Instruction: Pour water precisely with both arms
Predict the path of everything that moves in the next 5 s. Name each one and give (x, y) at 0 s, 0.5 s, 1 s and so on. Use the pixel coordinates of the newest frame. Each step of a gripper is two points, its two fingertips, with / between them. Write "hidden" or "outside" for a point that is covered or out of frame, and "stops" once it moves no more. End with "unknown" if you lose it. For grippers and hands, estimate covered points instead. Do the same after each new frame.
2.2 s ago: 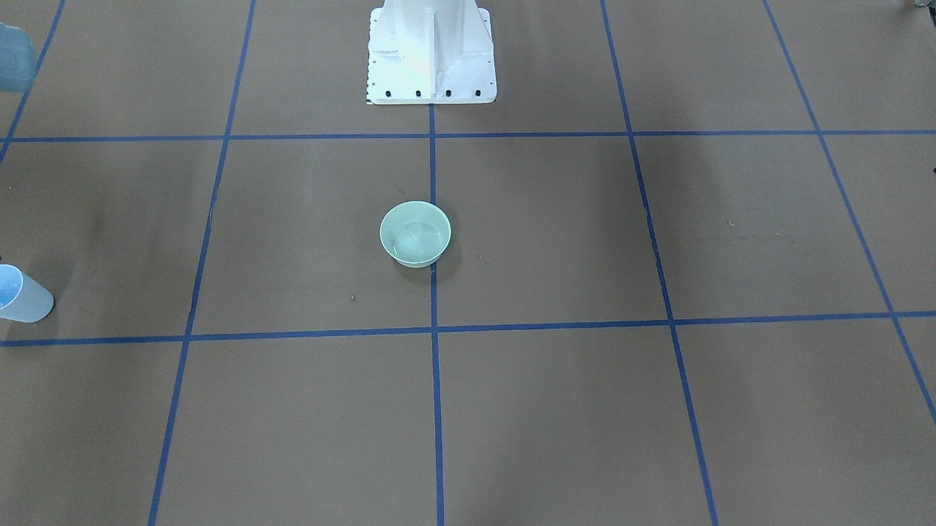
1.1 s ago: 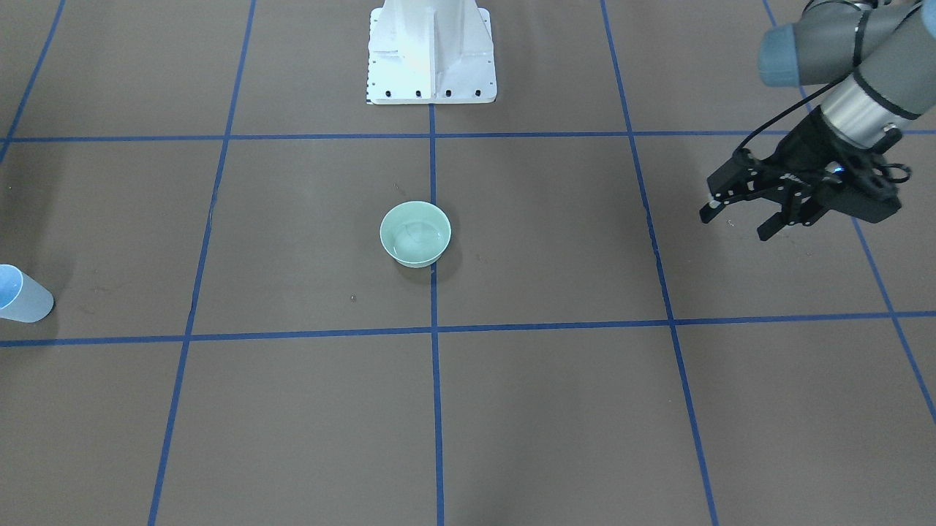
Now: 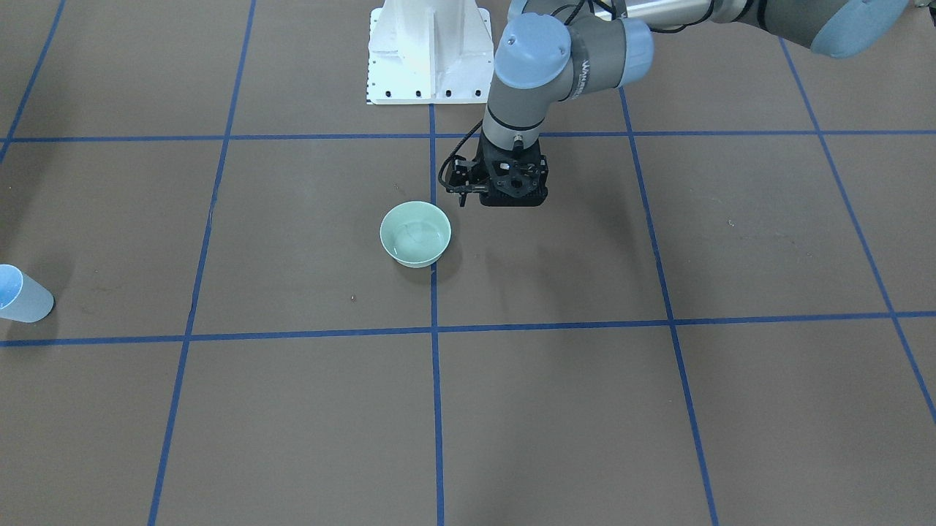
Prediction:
pale green bowl: (415, 234) (415, 234) (415, 234) (415, 234) (414, 231) (411, 227) (443, 224) (563, 224) (682, 225) (756, 222) (780, 225)
robot's left gripper: (508, 203)/(457, 203) (483, 218)/(435, 222) (475, 229)/(433, 232) (460, 236)/(442, 237) (445, 232)/(444, 232) (438, 225)/(437, 225) (459, 222)/(458, 222) (585, 231)/(584, 231) (726, 236)/(725, 236) (797, 224)/(796, 224) (821, 220)/(820, 220)

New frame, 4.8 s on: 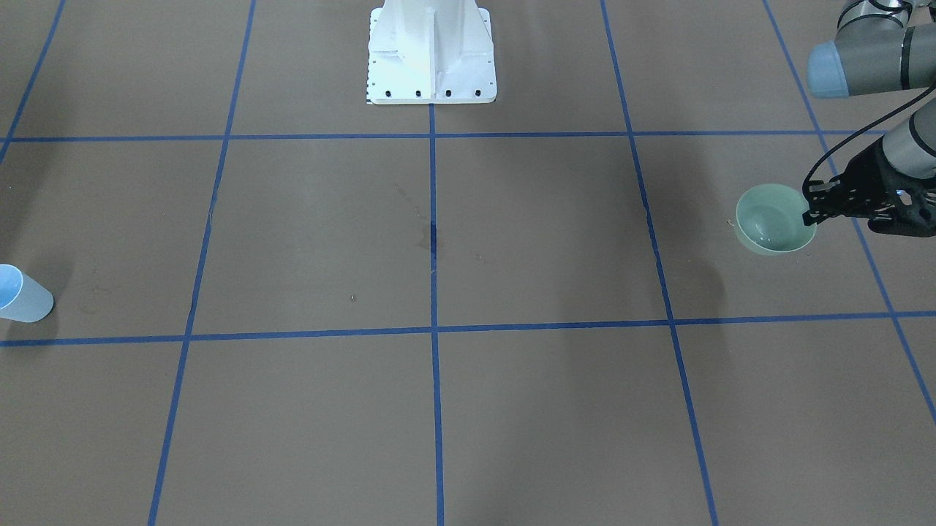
pale green bowl: (775, 219) (787, 231) (788, 247) (771, 271) (762, 283) stops
robot's left gripper: (814, 221)/(814, 220) (820, 226)/(820, 226) (812, 256)/(811, 257) (791, 269)/(788, 269) (778, 271)/(768, 272) (793, 263)/(764, 263) (913, 252)/(863, 247) outside outside outside outside

